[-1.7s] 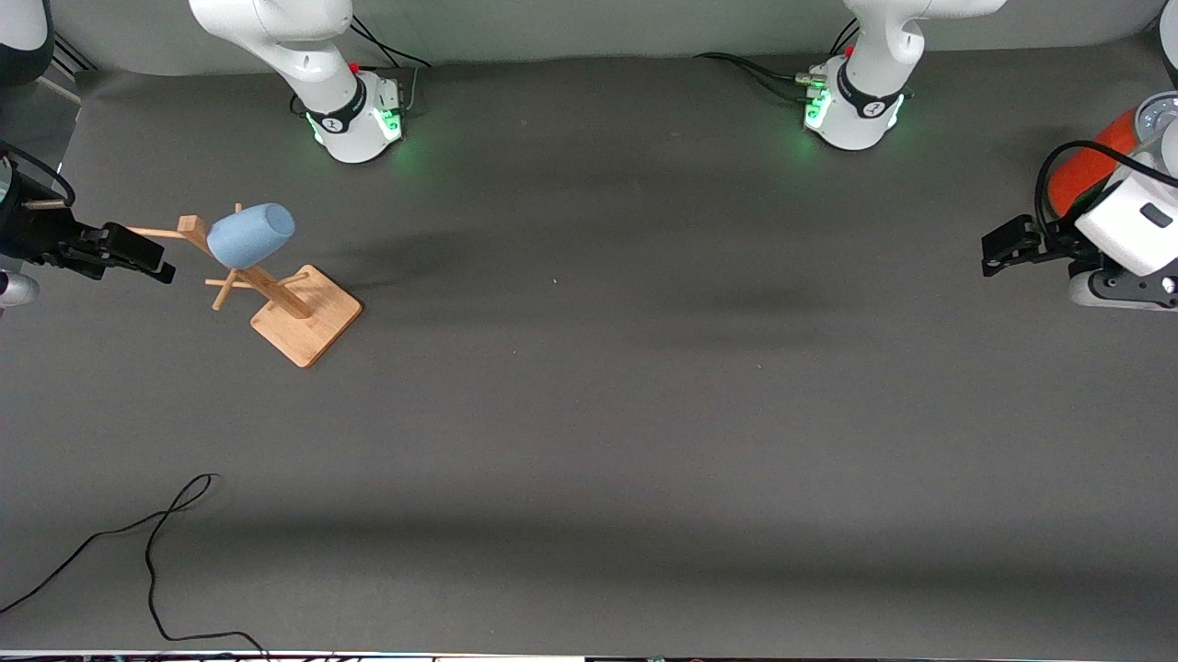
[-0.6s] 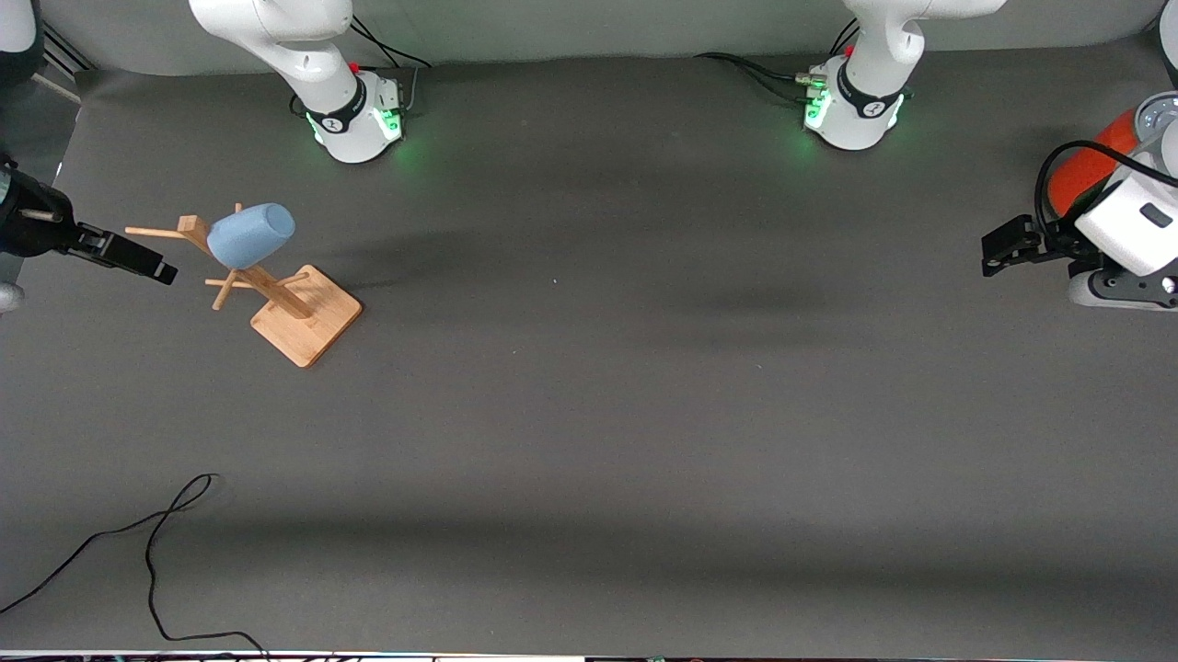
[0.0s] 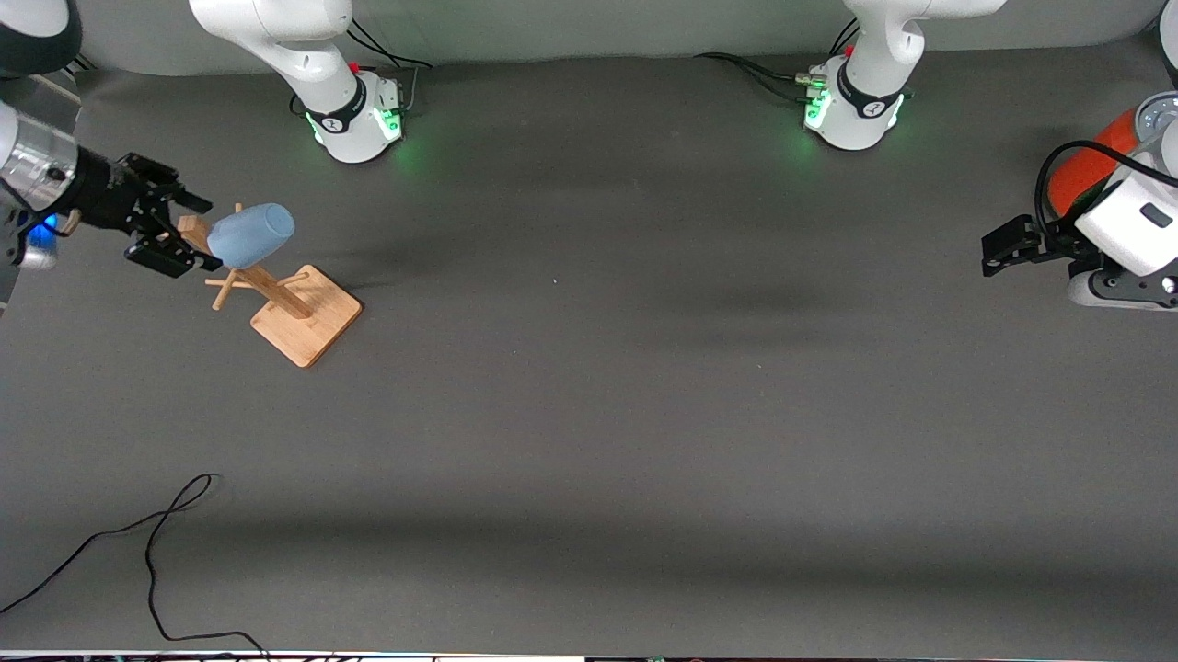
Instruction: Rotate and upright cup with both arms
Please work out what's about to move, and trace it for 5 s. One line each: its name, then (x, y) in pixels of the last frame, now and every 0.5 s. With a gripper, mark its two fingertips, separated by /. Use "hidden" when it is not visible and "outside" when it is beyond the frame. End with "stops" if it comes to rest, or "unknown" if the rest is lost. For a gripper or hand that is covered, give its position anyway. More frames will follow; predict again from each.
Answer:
light blue cup: (250, 235) (250, 235) (250, 235) (254, 234) (253, 227) (307, 219) (383, 212) (489, 218) (569, 244) (603, 261) (621, 272)
robot's right gripper: (209, 213)/(217, 265) (227, 193)/(228, 245) (245, 208)/(244, 259) (258, 217)/(258, 258) (258, 215)/(258, 256) (253, 201)/(251, 244) (343, 198)/(339, 242) (497, 199)/(502, 237) (567, 229)/(574, 264) (611, 246)/(622, 279) (611, 253)/(623, 291)

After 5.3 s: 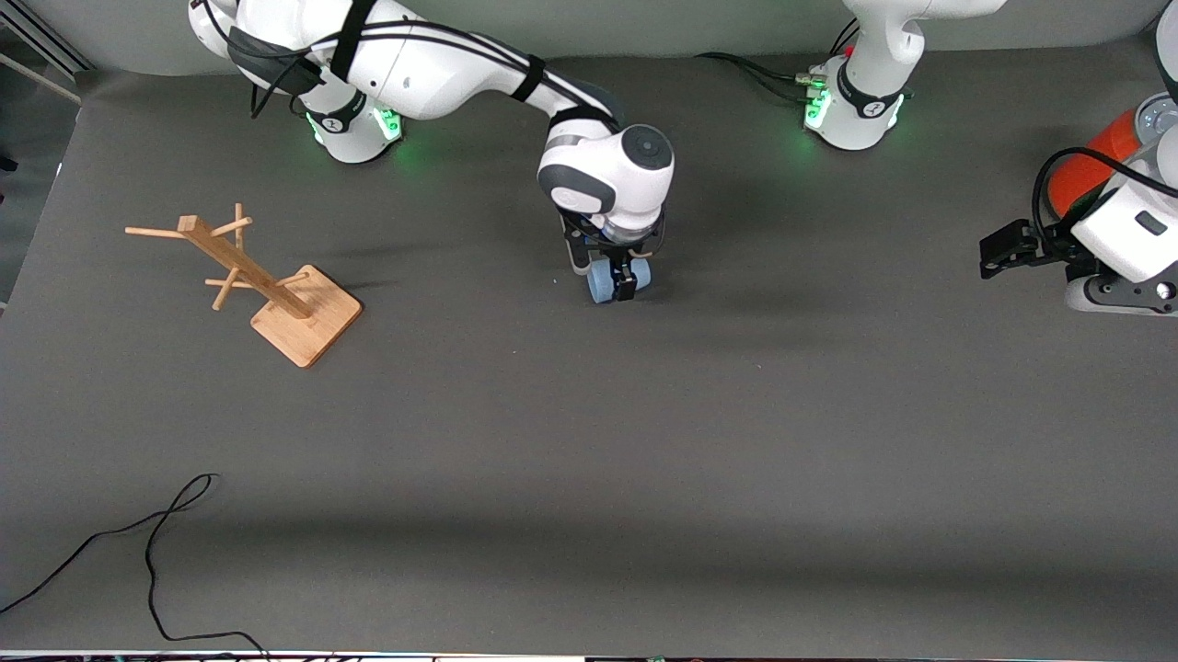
robot's left gripper: (984, 273)/(1064, 277) (983, 272)/(1062, 276) (947, 264)/(1025, 266) (792, 230)/(865, 223) (657, 223)/(718, 202) (602, 253)/(648, 227) (595, 291)/(635, 265) (600, 299)/(637, 274) (611, 290)/(645, 265) (625, 282)/(641, 269) (630, 275)/(633, 272)
robot's right gripper: (606, 254)/(618, 295) (589, 230)/(615, 273) (453, 251)/(499, 295) (202, 305)/(252, 339) (162, 285)/(218, 303) (124, 277)/(184, 284) (128, 270)/(189, 275) (133, 275)/(193, 280) stops

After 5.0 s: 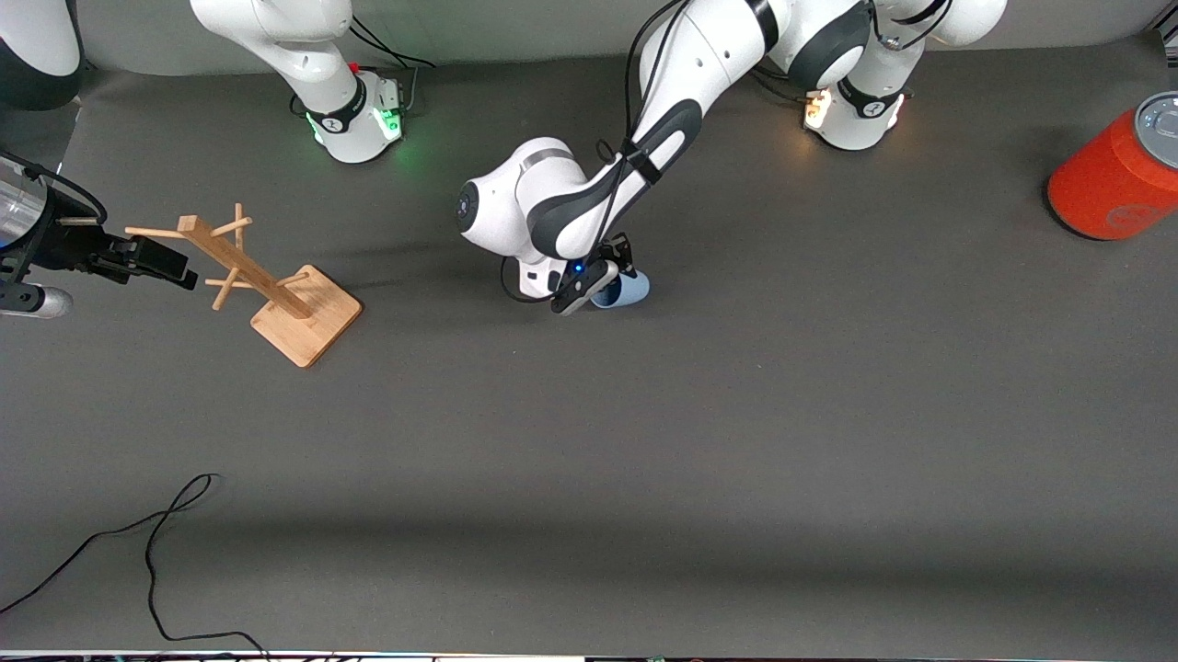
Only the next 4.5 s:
robot's left gripper: (630, 274)/(634, 271) (629, 282)/(633, 279) (647, 293)/(652, 291) (656, 289)/(660, 288) (649, 301)/(653, 300) (648, 303)/(656, 301) (639, 295)/(687, 283) (711, 235)/(776, 222) (904, 244)/(976, 241) (994, 251)/(1072, 255)

